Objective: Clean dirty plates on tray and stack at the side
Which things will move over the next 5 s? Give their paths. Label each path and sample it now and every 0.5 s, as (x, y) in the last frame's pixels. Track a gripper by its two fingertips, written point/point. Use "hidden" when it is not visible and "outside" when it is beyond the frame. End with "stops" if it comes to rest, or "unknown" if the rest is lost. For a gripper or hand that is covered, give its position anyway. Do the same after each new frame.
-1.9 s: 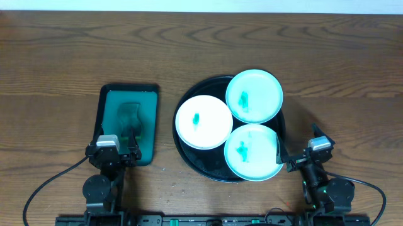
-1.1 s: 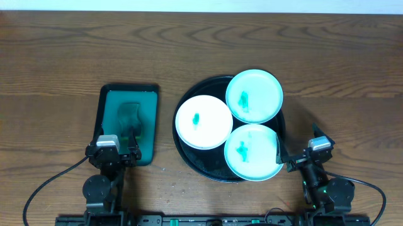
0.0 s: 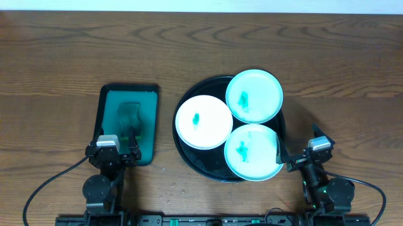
left gripper: (101, 127)/(132, 127) (100, 131)/(136, 133) (104, 126)/(136, 126) (106, 125)/(139, 125) (109, 125)/(143, 125) (110, 124)/(145, 124) (110, 124)/(145, 124) (110, 124)/(143, 124) (113, 122)/(141, 122) (116, 119)/(139, 118) (118, 116)/(138, 115)
right gripper: (277, 135)/(314, 124) (277, 135)/(314, 124) (277, 135)/(314, 124) (276, 138)/(311, 130) (275, 141)/(309, 136) (270, 149)/(302, 141) (254, 150)/(282, 124) (243, 149)/(263, 114) (237, 147)/(253, 111) (235, 146)/(250, 110) (233, 146)/(247, 111)

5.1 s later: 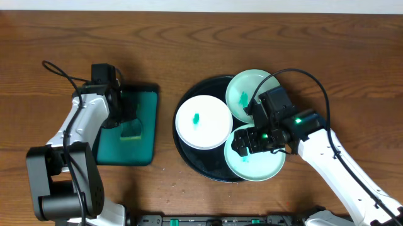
green sponge: (130, 121) (130, 120) (122, 112) (122, 111) (134, 113) (161, 116) (188, 119) (200, 121) (217, 124) (209, 125) (188, 118)
left gripper: (118, 116)/(137, 114) (124, 116)/(136, 115) (116, 111)/(125, 109) (116, 111)/(125, 109) (128, 112)/(137, 111) (155, 115)/(165, 114) (183, 117)/(192, 118) (195, 118)/(205, 120) (212, 121)/(220, 122) (202, 123)/(211, 122) (181, 117)/(190, 114)
right gripper: (233, 146)/(246, 111) (231, 146)/(244, 111) (227, 127)/(238, 98) (228, 125)/(231, 112) (227, 122)/(230, 118) stops

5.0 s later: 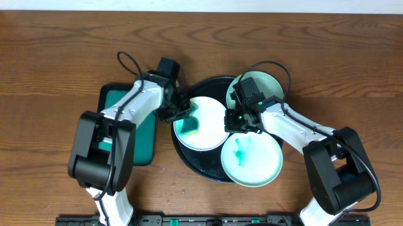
white plate: (201, 124) (202, 122) (203, 127) (202, 127) (204, 122) (207, 115) (209, 108) (211, 103) (214, 97) (216, 99) (219, 110)
green sponge: (188, 118) (200, 117) (203, 122) (165, 116) (148, 111) (144, 108) stops
left gripper: (181, 117)/(190, 114) (195, 114)/(205, 114) (196, 119)/(205, 119) (160, 114)/(169, 113) (142, 110)/(152, 109) (137, 108)/(147, 106) stops
right gripper: (225, 123)/(229, 119) (225, 123)/(229, 119) (225, 124)/(229, 120) (227, 123)/(231, 119) (230, 121)/(234, 117) (234, 118)/(238, 115) (237, 114)/(241, 112) (236, 108)/(240, 106) (235, 101)/(240, 100) (228, 104)/(232, 102) (213, 121)/(215, 118)

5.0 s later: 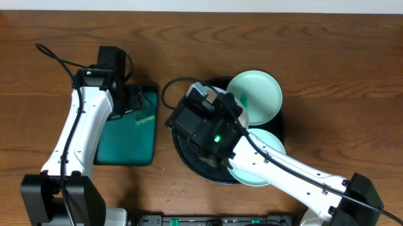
white plate: (219, 110) (221, 108) (221, 107) (252, 106) (304, 104) (335, 103) stops
green sponge: (143, 107) (143, 107) (143, 107) (143, 107) (143, 107) (143, 107) (143, 107) (142, 107) (141, 107) (137, 110) (135, 116)
left gripper: (137, 108)/(145, 105) (137, 108)/(145, 105) (137, 108)/(145, 105) (137, 108)/(145, 105) (137, 108)/(145, 105) (137, 108)/(145, 105) (137, 107)/(145, 104) (136, 107)/(145, 104) (136, 107)/(145, 104) (131, 109)/(141, 107) (130, 114)/(140, 112)
right gripper: (213, 121)/(215, 118) (214, 121)/(217, 117) (226, 111)/(230, 109) (267, 108)/(271, 107) (322, 111)/(325, 114) (352, 104)/(356, 109) (342, 85)/(351, 89) (322, 90)/(336, 79) (302, 96)/(320, 68) (289, 102)/(308, 69) (272, 97)/(286, 75)

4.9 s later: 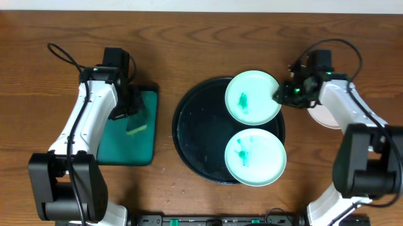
mint green plate: (254, 97) (241, 94) (225, 102) (208, 110) (212, 114) (216, 116) (217, 117) (217, 118) (210, 119) (200, 118) (201, 117)
mint green plate: (256, 157) (256, 157) (259, 154) (263, 150) (263, 150) (263, 151) (265, 151) (266, 151) (263, 148) (254, 147) (250, 151)
green sponge: (135, 116) (135, 116) (165, 114) (195, 112) (201, 114) (206, 116) (216, 119) (224, 121) (211, 119) (201, 117) (211, 117)
round black tray: (229, 130) (228, 131) (229, 131) (229, 131) (229, 131) (229, 130) (230, 130) (230, 130) (224, 130) (215, 129) (216, 130)
left gripper: (130, 114)/(140, 112) (130, 114)/(140, 112) (160, 113)/(170, 112) (190, 112)/(200, 112) (196, 114)/(206, 113) (201, 116)/(211, 115) (211, 117)/(221, 118) (219, 119)/(229, 120) (206, 118)/(215, 116) (195, 116)/(205, 115) (205, 116)/(215, 115)
right gripper: (273, 97)/(290, 70) (266, 96)/(269, 93) (249, 102)/(253, 99) (232, 108)/(236, 105) (233, 109)/(237, 107) (236, 110)/(240, 108) (235, 112)/(239, 109) (234, 113)/(238, 110) (228, 112)/(231, 110) (222, 113)/(226, 111) (222, 114)/(226, 111)

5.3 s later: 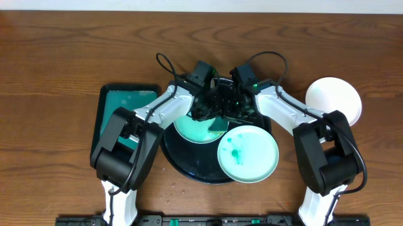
mint green plate: (201, 117) (197, 118) (196, 118) (196, 118) (196, 118) (195, 116) (192, 117) (189, 119) (193, 115) (207, 105) (223, 94)
green sponge: (218, 117) (195, 119) (178, 116) (159, 114) (133, 113) (137, 117) stops
left gripper: (212, 116)/(221, 115) (190, 117)/(199, 116) (173, 114)/(182, 114) (154, 112)/(164, 111) (128, 110)/(138, 109) (130, 112)/(140, 110) (130, 111)/(140, 108) stops
right gripper: (223, 114)/(227, 112) (220, 114)/(224, 112) (219, 114)/(222, 112) (219, 114)/(222, 112) (219, 114)/(222, 112) (220, 110)/(224, 107) (219, 111)/(223, 108) (217, 112)/(221, 109) (211, 110)/(215, 107) (209, 107)/(213, 103) (218, 104)/(221, 100)

